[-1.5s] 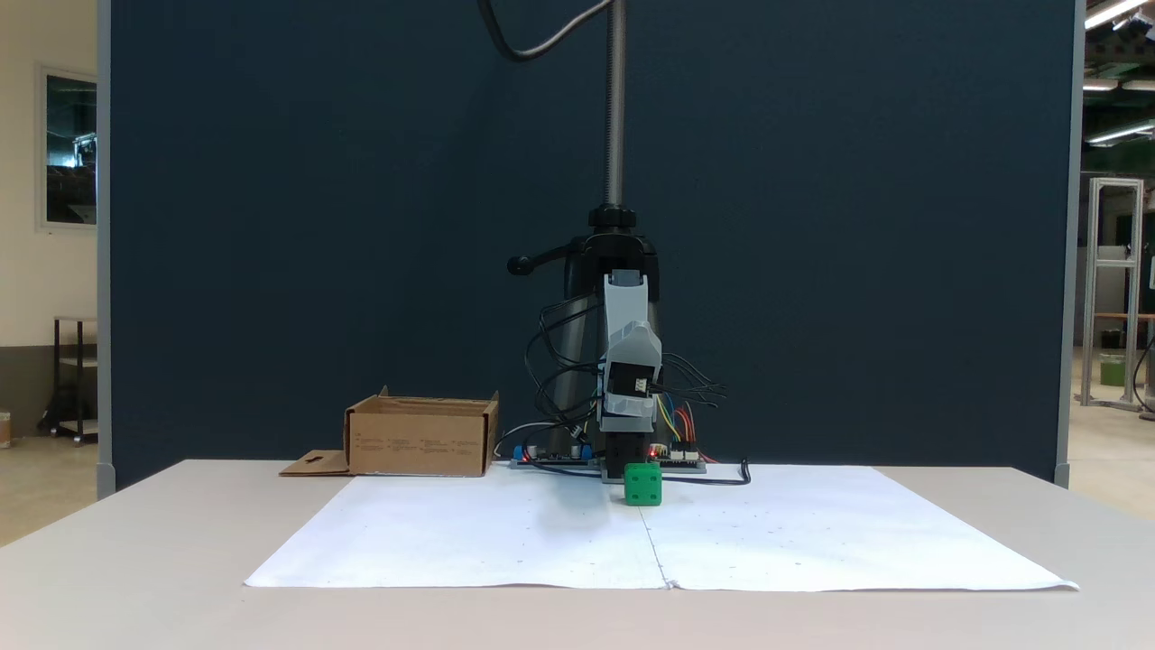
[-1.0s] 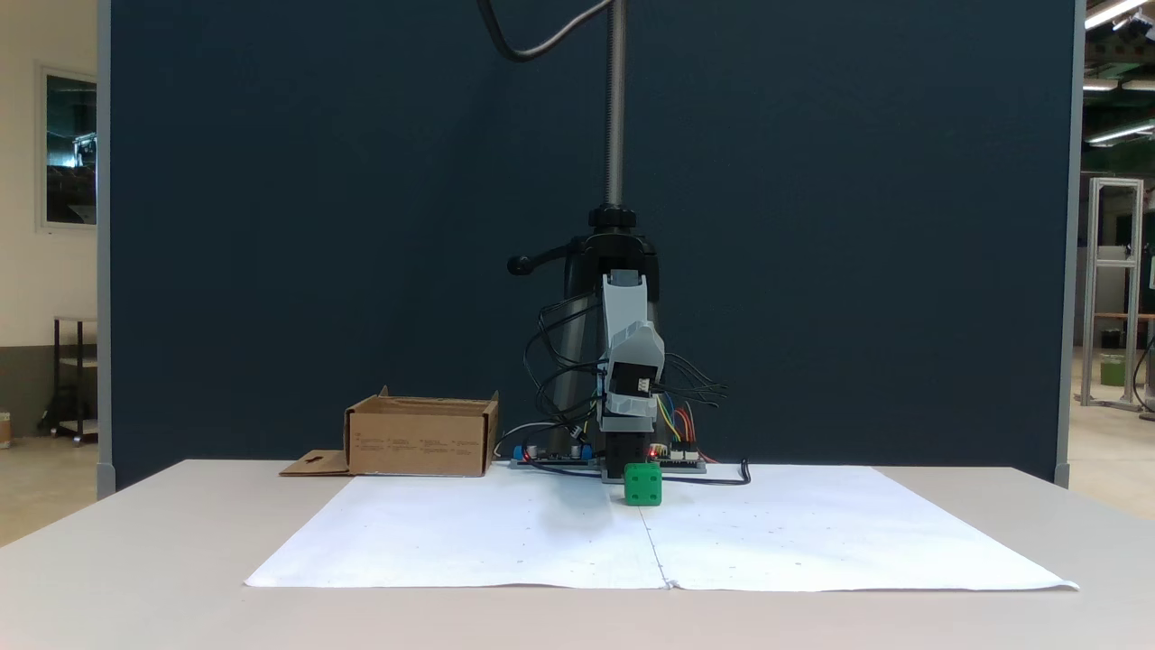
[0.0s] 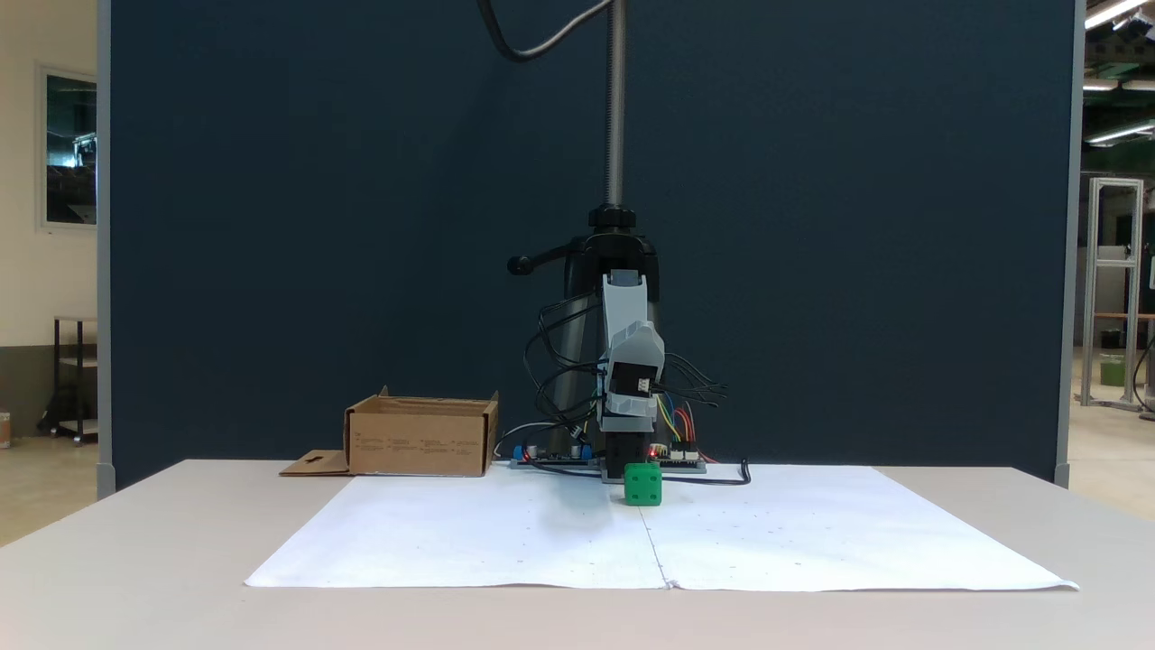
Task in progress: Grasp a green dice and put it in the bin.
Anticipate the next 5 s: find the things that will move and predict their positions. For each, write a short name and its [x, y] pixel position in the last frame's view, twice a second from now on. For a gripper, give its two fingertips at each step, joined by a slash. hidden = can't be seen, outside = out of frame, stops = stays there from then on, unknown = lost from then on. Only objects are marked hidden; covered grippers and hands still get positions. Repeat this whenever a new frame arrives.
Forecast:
gripper: [647, 327]/[642, 386] [647, 327]/[642, 386] [648, 331]/[642, 390] [652, 364]/[644, 417] [643, 355]/[642, 395] [636, 372]/[638, 394] [645, 383]/[643, 395] [646, 406]/[643, 412] [642, 438]/[639, 434] [649, 460]/[644, 458] [654, 467]/[647, 466]

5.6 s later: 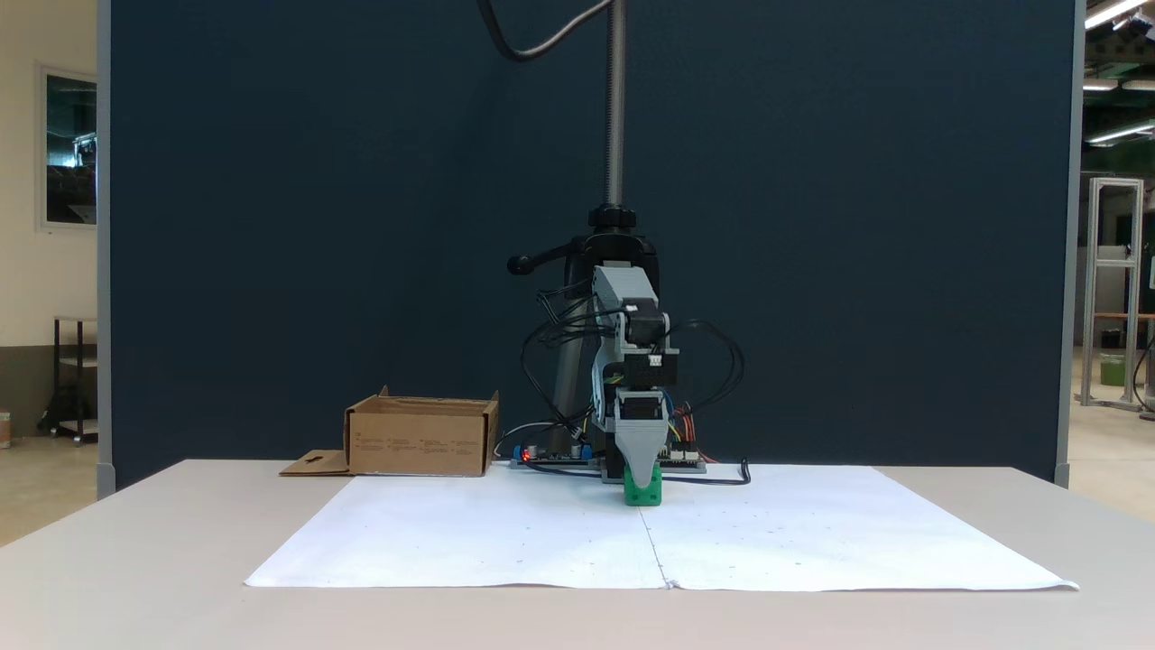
green dice: [643, 484] [643, 484] [643, 484] [628, 476] [553, 437] [478, 399] [433, 376] hidden hidden hidden hidden
gripper: [652, 493]/[646, 485] [651, 503]/[645, 491] [644, 506]/[641, 494] [650, 507]/[645, 498] [650, 509]/[647, 505] [540, 423]/[553, 439] [384, 373]/[407, 389] [398, 392]/[420, 402] [382, 414]/[424, 427] [364, 359]/[403, 383] [392, 319]/[428, 356]

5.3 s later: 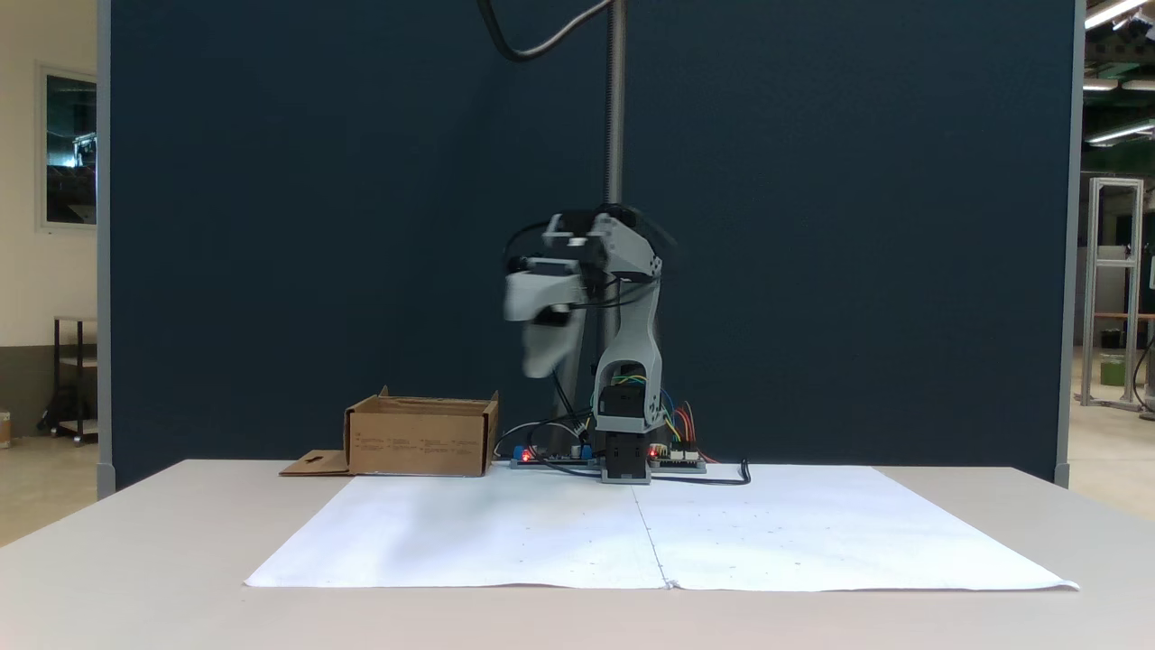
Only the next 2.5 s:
gripper: [503, 312]/[520, 355] [656, 366]/[645, 407] [653, 358]/[644, 410] [644, 382]/[641, 436] [644, 349]/[642, 407] [643, 316]/[642, 374]

